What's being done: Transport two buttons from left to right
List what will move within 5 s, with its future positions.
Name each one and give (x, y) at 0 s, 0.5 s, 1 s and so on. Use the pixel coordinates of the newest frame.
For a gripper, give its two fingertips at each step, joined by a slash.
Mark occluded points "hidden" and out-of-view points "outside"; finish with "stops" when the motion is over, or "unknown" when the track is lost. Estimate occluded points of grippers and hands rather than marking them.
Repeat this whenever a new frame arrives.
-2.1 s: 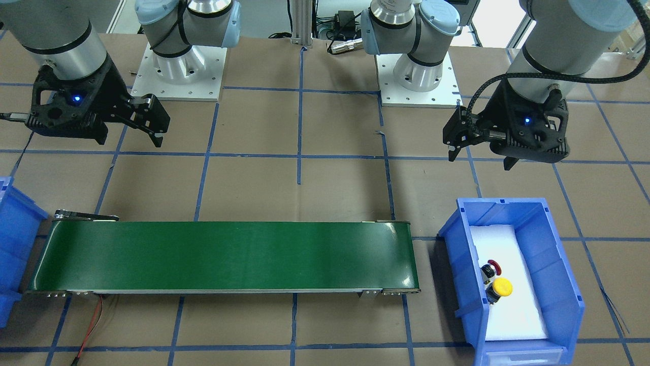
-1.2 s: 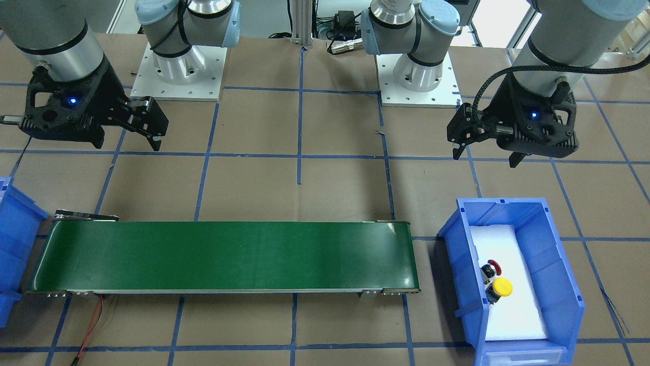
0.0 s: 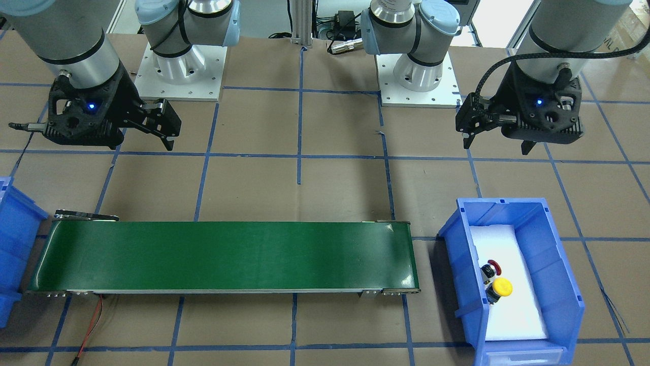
yellow push button: (499, 290) (499, 290) (499, 290) (499, 290) (499, 290) (499, 290) (499, 290) (499, 290) (500, 290) (502, 291) (509, 278)
robot's left gripper: (519, 152)/(467, 146) (530, 163)/(476, 155) (552, 205)/(499, 194) (547, 257)/(498, 245) (555, 287)/(510, 260) (539, 312)/(506, 274) (530, 311)/(499, 273) (520, 305)/(492, 268) (515, 304)/(488, 267) (515, 300)/(494, 275) (518, 294)/(504, 278)

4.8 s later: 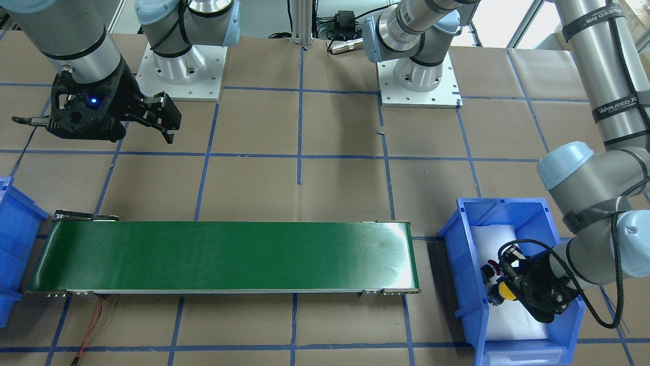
yellow push button: (503, 292) (521, 253) hidden hidden hidden hidden hidden (334, 260) (330, 260) (324, 260) (317, 260)
robot's left gripper: (513, 295)/(500, 280) (534, 268)/(518, 252) (525, 228)/(507, 213) (426, 230)/(407, 220) (366, 252)/(348, 244) (359, 259)/(341, 251) (366, 260)/(336, 247) (398, 259)/(354, 243) (490, 244)/(441, 231) (530, 238)/(481, 223) (560, 263)/(516, 232)

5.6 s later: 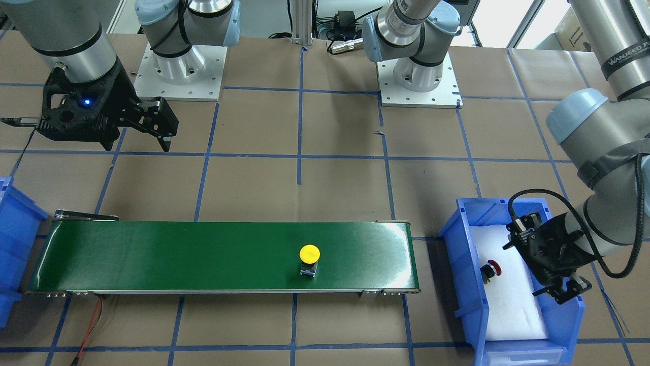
yellow push button: (310, 260) (301, 260) (293, 259) (286, 259) (280, 259) (274, 259) (267, 258) (255, 256) (241, 253) (205, 246) (73, 217)
red push button: (490, 270) hidden hidden hidden hidden hidden hidden hidden hidden (523, 234) hidden
robot's left gripper: (530, 293)/(504, 250) (510, 291)/(492, 250) (499, 291)/(482, 252) (497, 300)/(479, 261) (491, 303)/(473, 265) (487, 302)/(470, 266) (483, 292)/(473, 276) (497, 283)/(485, 267) (520, 262)/(506, 246) (525, 242)/(508, 228) (473, 234)/(454, 224)
robot's right gripper: (171, 152)/(119, 151) (203, 171)/(152, 175) (242, 204)/(194, 207) (263, 228)/(217, 226) (278, 242)/(233, 239) (288, 248)/(244, 246) (288, 255)/(244, 253) (281, 258)/(248, 258) (271, 256)/(252, 256) (230, 251)/(208, 252) (90, 223)/(66, 224)

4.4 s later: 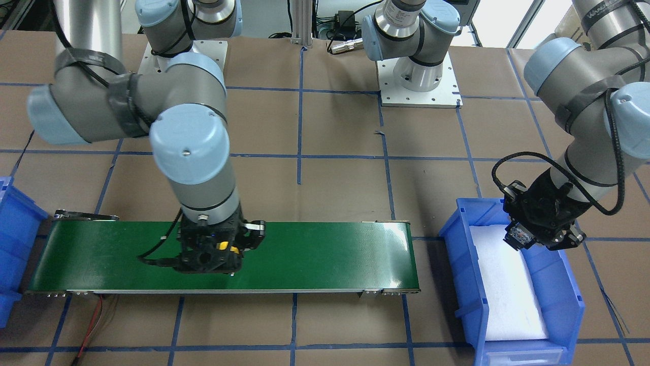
yellow push button: (230, 251) (98, 223) (12, 204) hidden hidden hidden hidden hidden hidden hidden hidden
red push button: (523, 234) hidden hidden hidden hidden hidden (358, 249) (352, 248) (346, 247) (340, 247) (334, 247)
robot's left gripper: (525, 245)/(509, 230) (488, 235)/(468, 224) (425, 240)/(405, 233) (396, 255)/(379, 248) (391, 258)/(373, 251) (402, 265)/(369, 251) (433, 262)/(390, 244) (504, 223)/(453, 206) (516, 171)/(464, 155) (516, 160)/(465, 150) (521, 155)/(469, 151)
robot's right gripper: (246, 254)/(225, 255) (119, 231)/(94, 232) outside outside outside outside outside outside outside outside outside

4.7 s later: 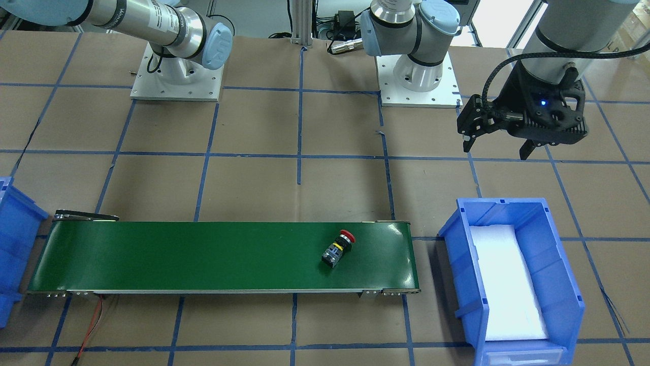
red push button: (338, 247) (332, 247) (325, 247) (318, 247) (311, 247) (304, 247) (298, 248) (290, 248) (284, 249) (277, 250) (271, 250)
robot's left gripper: (518, 157)/(466, 150) (521, 156)/(470, 152) (521, 157)/(470, 154) (522, 158)/(470, 154) (522, 158)/(471, 155) (523, 159)/(471, 155) (527, 159)/(475, 156) (536, 159)/(484, 157) stops
robot's right gripper: outside outside (108, 272)/(49, 284) (182, 256)/(129, 267) (213, 257)/(166, 256) (238, 249)/(198, 237) (266, 239)/(228, 226) (281, 240)/(244, 225) (284, 252)/(247, 236) (286, 257)/(249, 242) (281, 262)/(253, 252)

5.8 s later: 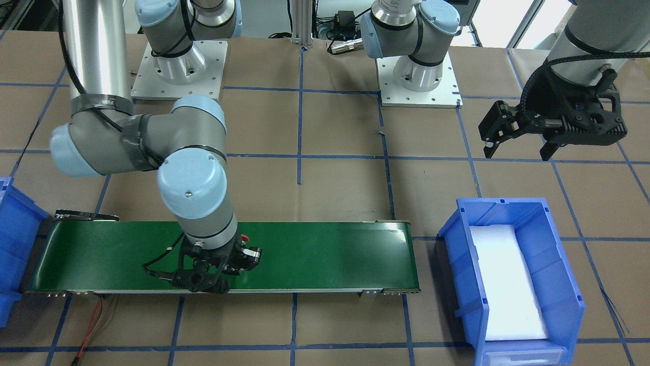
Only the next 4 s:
red push button: (239, 252) (124, 239) (17, 227) hidden hidden hidden hidden hidden hidden
robot's right gripper: (238, 271)/(223, 269) (130, 276)/(111, 278) (26, 247)/(5, 250) outside outside outside outside outside outside

